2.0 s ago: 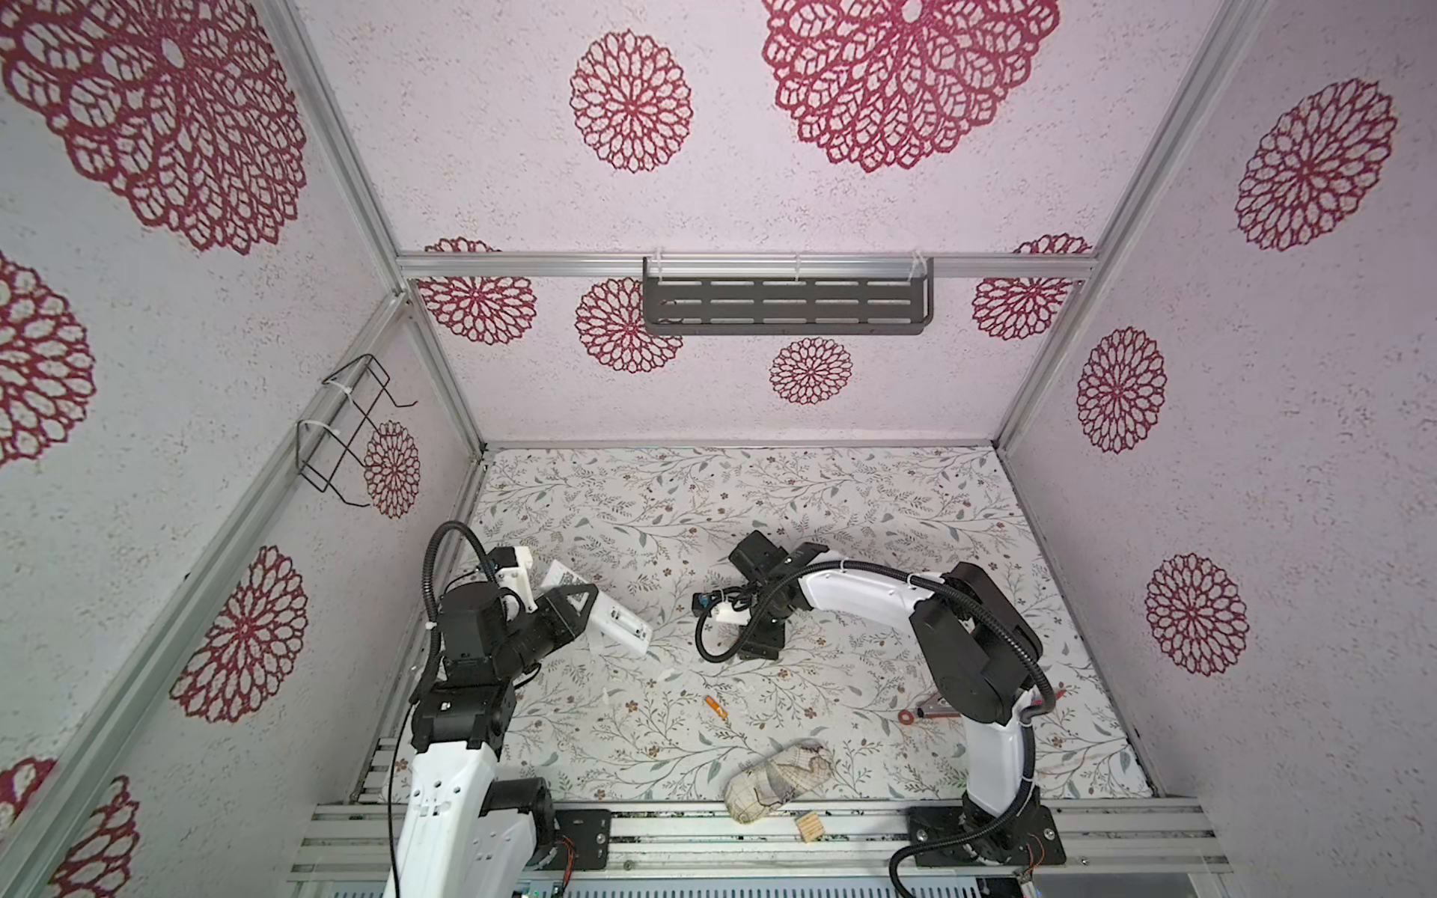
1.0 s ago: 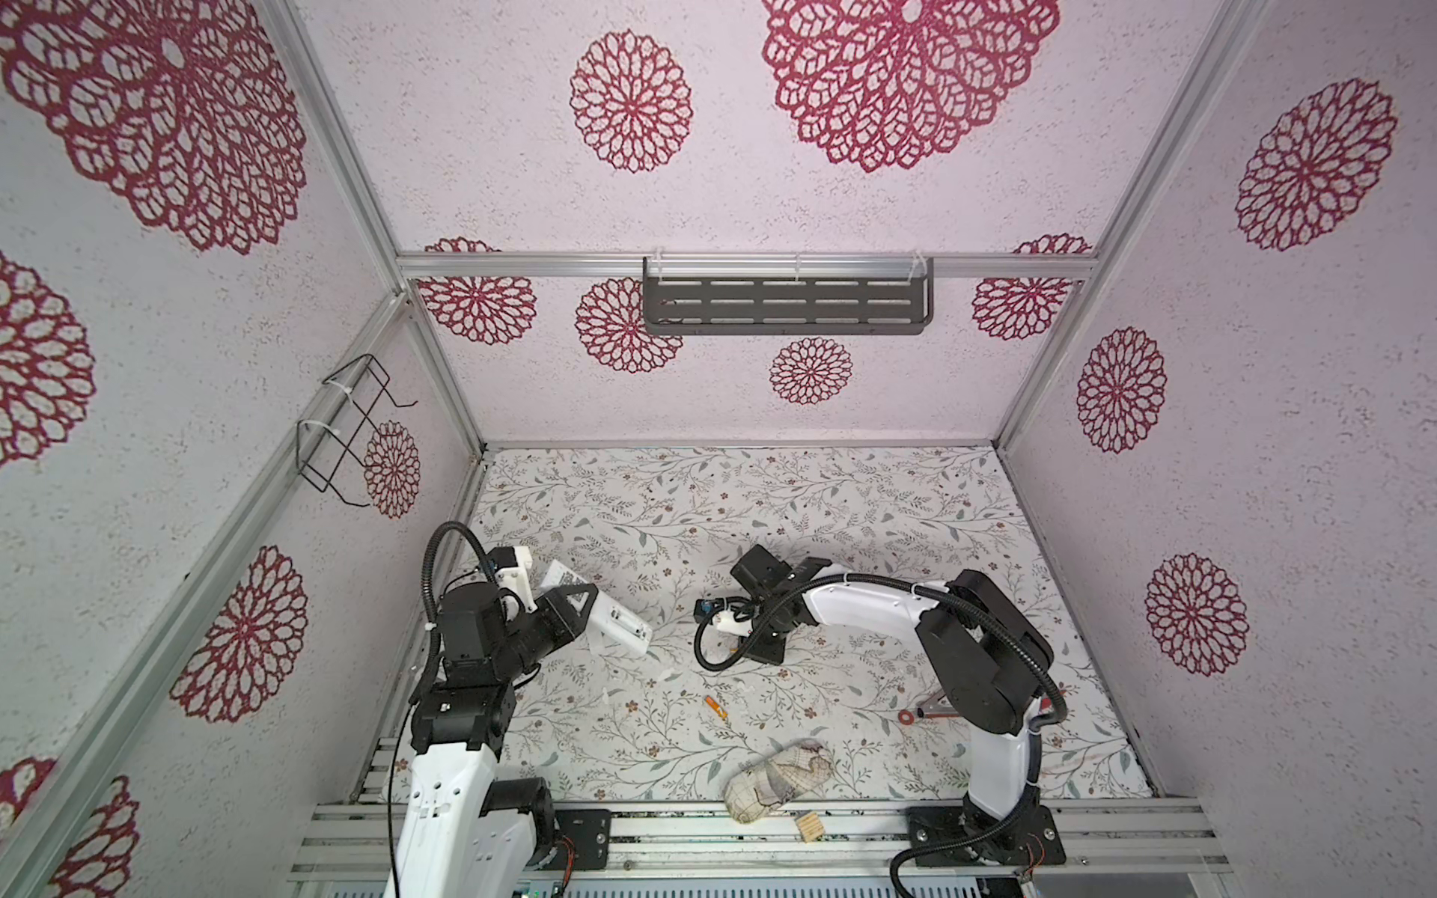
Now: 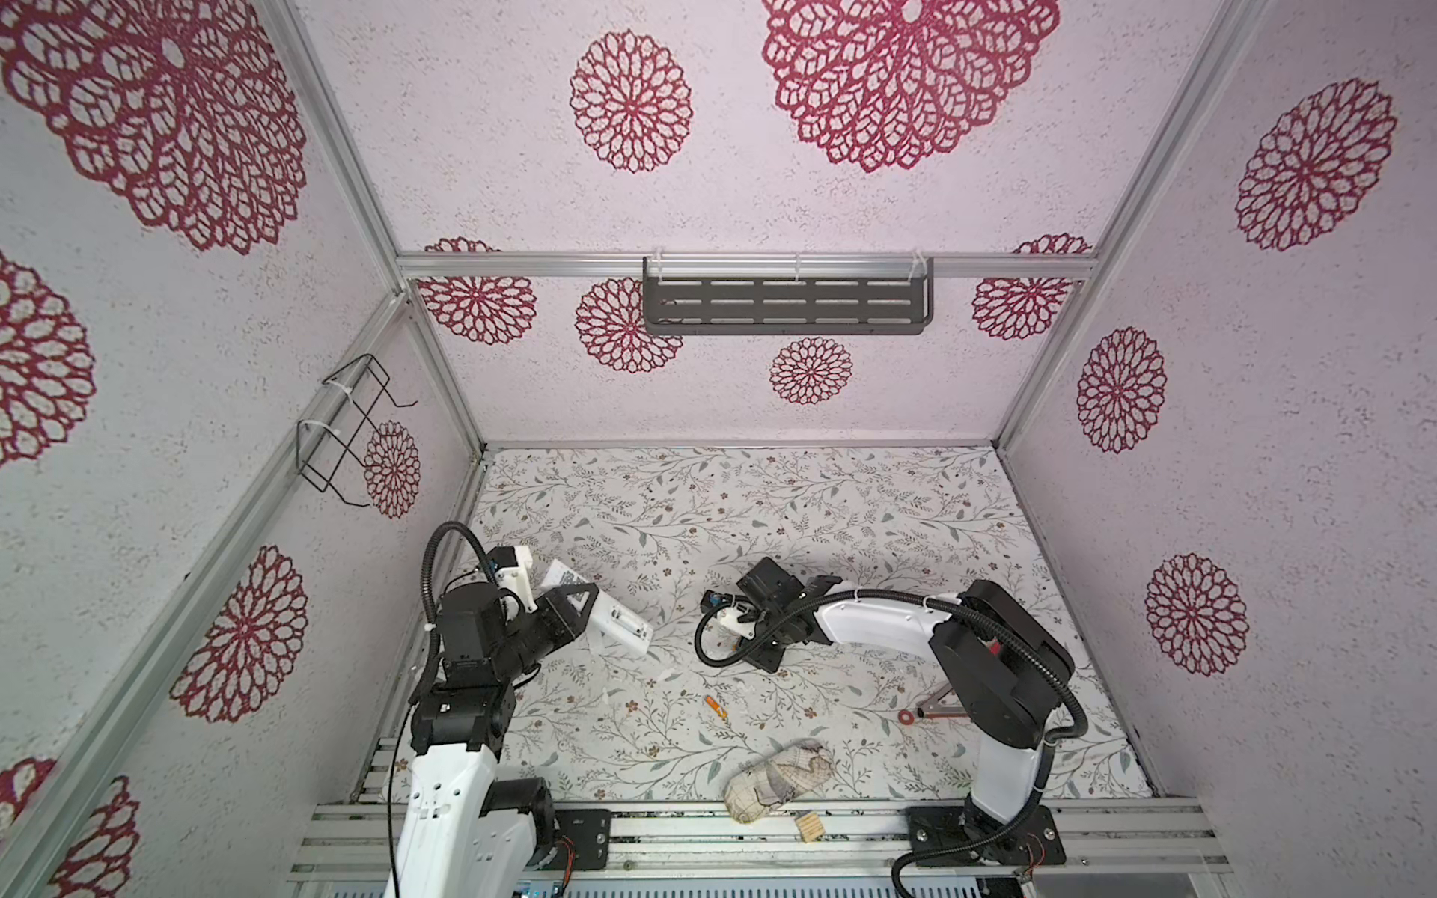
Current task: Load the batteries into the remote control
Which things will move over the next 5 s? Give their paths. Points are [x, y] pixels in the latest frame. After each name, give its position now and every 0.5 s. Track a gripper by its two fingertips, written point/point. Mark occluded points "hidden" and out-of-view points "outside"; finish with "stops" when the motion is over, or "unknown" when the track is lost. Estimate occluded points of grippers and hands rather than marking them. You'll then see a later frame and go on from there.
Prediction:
white remote control: [600, 608] [600, 608] [600, 608] [600, 608] [600, 608] [600, 608] [615, 615] [641, 626] [645, 619] stops
orange battery: hidden hidden hidden [746, 649] [744, 647] [742, 647] [741, 650] [741, 655] [709, 642] [693, 642] [683, 638]
robot's left gripper: [588, 593]/[596, 588] [588, 592]/[596, 588] [589, 593]/[596, 588] [589, 593]/[596, 588] [589, 593]/[596, 588] [589, 593]/[596, 588] [595, 592]/[602, 587] [636, 614]/[642, 610] [642, 603]/[648, 601] stops
robot's right gripper: [742, 658]/[748, 643] [745, 654]/[748, 647] [746, 654]/[754, 645] [757, 659]/[764, 649] [756, 660]/[763, 652] [752, 660]/[756, 654] [753, 659]/[756, 655] [754, 664]/[757, 660] [716, 654]/[719, 650] [701, 656]/[705, 652] [694, 651]/[697, 647]

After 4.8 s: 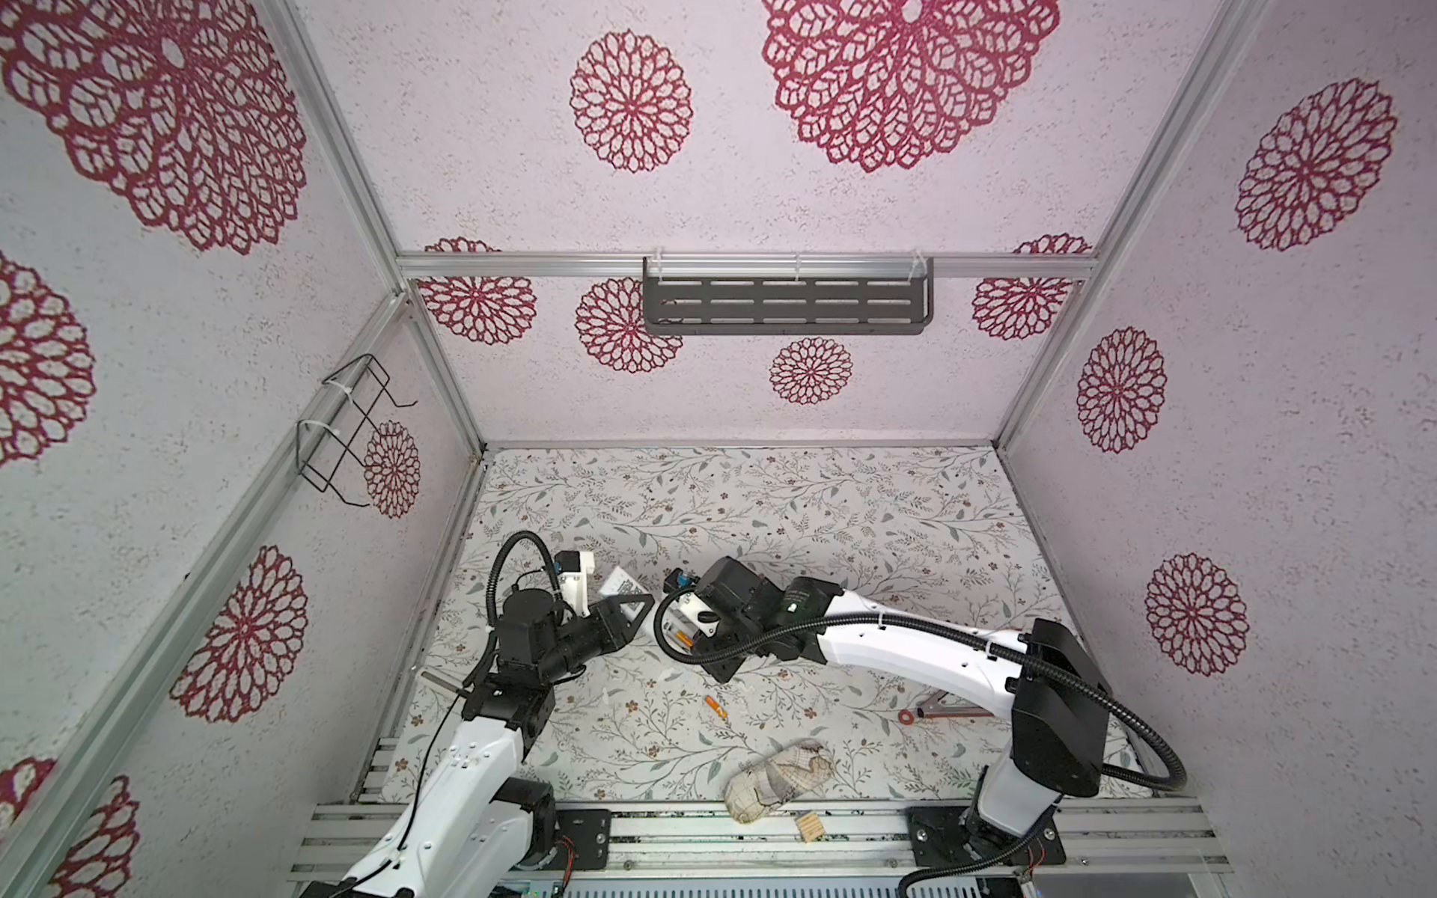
orange battery: [685, 640] [679, 636] [676, 634] [669, 624] stops
robot's right gripper: [695, 653]/[698, 649] [692, 650]/[696, 646] [690, 645]/[693, 641] [680, 635]/[683, 631] [674, 631]/[677, 627] [673, 631]/[679, 622] stops

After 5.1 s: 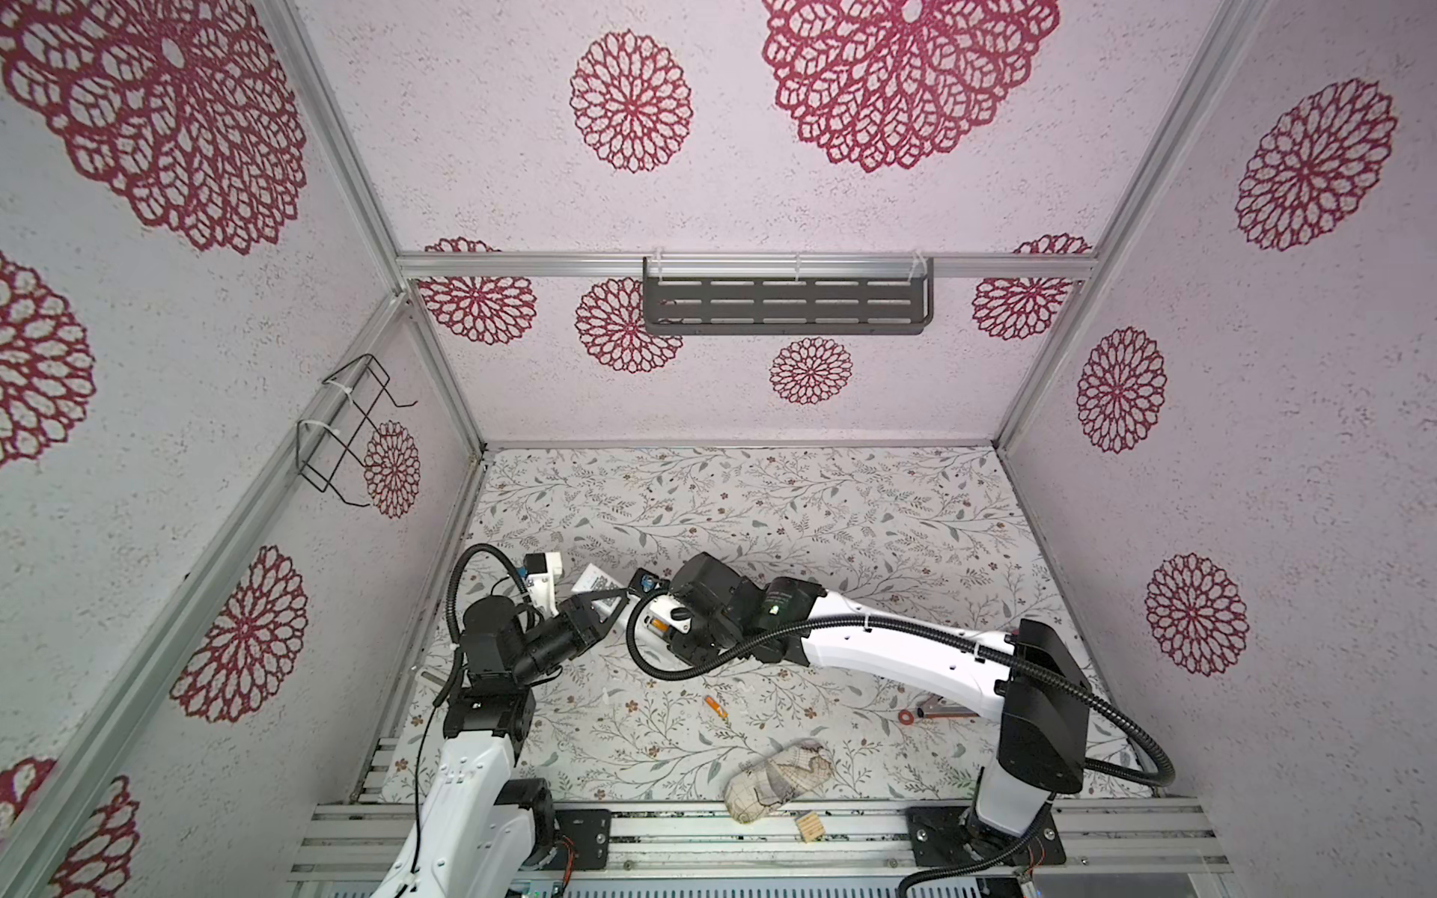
robot's right gripper: [666, 640]/[676, 621] [668, 641]/[679, 619] [671, 642]/[681, 618] [674, 647]/[684, 622] [681, 648]/[692, 621] [710, 615]/[731, 583] [693, 629]/[698, 599] [687, 642]/[689, 616] [685, 637]/[686, 626] stops

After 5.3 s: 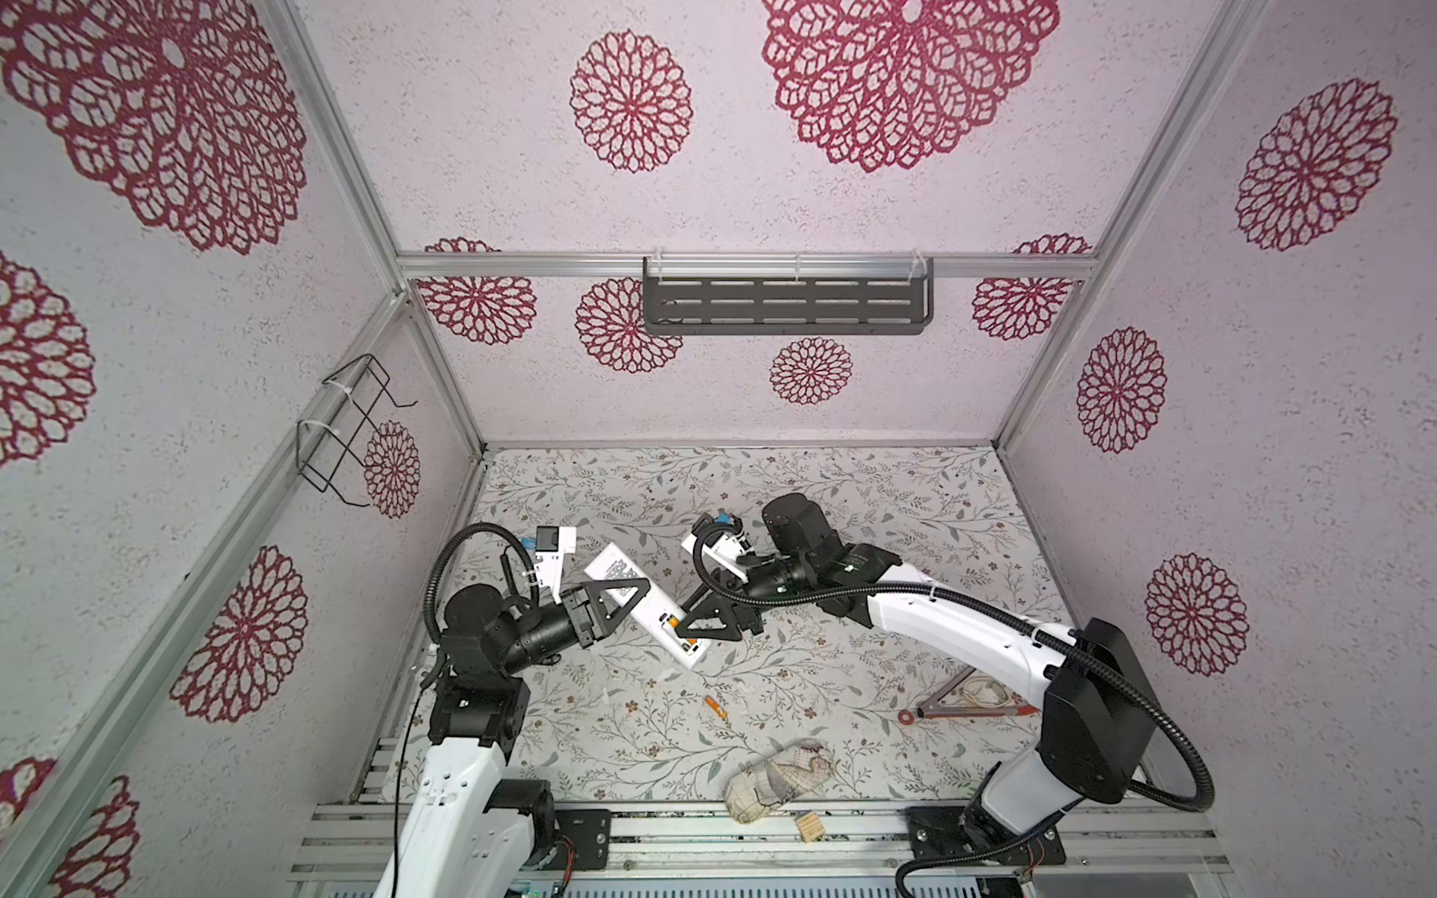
white remote control: [647, 606] [617, 594] [593, 595] [590, 599] [590, 599] [590, 599] [598, 603] [608, 607] [618, 612] [636, 608] [648, 604]
orange battery: [676, 626] [647, 618] [621, 620] [617, 624] [617, 624] [617, 624] [626, 628] [636, 632] [647, 637] [665, 632] hidden
robot's left gripper: [645, 584]/[648, 584] [610, 578]/[617, 576] [584, 584]/[593, 581] [583, 584]/[593, 581] [583, 584]/[593, 581] [583, 584]/[593, 581] [583, 584]/[593, 581] [587, 584]/[596, 581] [607, 593]/[615, 589] [636, 591]/[641, 588] [651, 583]/[653, 580]
robot's right gripper: [678, 630]/[680, 614] [710, 645]/[730, 608] [704, 717]/[731, 681] [700, 717]/[721, 692] [704, 713]/[719, 696] [702, 707]/[713, 695] [699, 705]/[707, 696] [701, 697]/[706, 691] [697, 658]/[701, 653] [678, 628]/[683, 622] [665, 614]/[670, 606]

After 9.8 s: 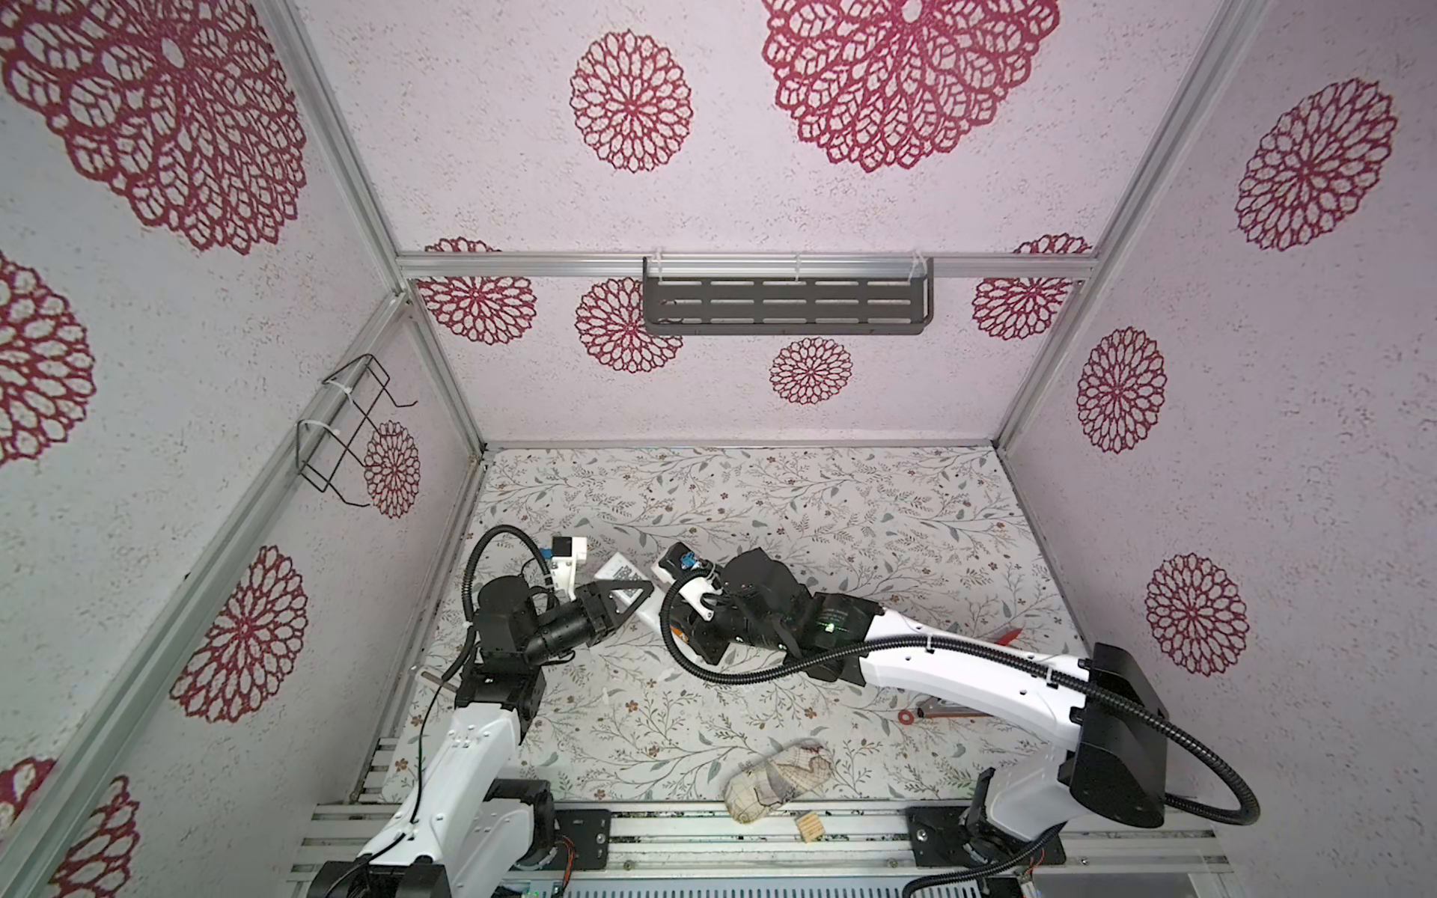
white remote control: [651, 606] [649, 606] [647, 606] [643, 597] [637, 590] [635, 588] [674, 608] [698, 620] stops
orange battery: [678, 631] hidden hidden hidden [667, 606] [667, 606] [701, 631] [723, 649] stops
orange battery: [676, 635] hidden hidden hidden [662, 611] [665, 611] [696, 635] [718, 653] stops
robot's left gripper: [648, 590]/[651, 587] [647, 590]/[650, 587] [645, 589]/[648, 586] [641, 581]/[642, 578] [633, 577]/[635, 573] [633, 576]/[635, 572] [670, 589]/[673, 587] [698, 600]/[701, 600] stops
robot's right gripper: [662, 615]/[671, 602] [661, 618]/[669, 607] [661, 616]/[665, 611] [659, 609]/[662, 606] [665, 610]/[666, 608] [679, 615]/[685, 607] [732, 605]/[757, 575] [730, 648]/[742, 623] [719, 655]/[729, 632] [716, 652]/[723, 637] [716, 651]/[721, 641]

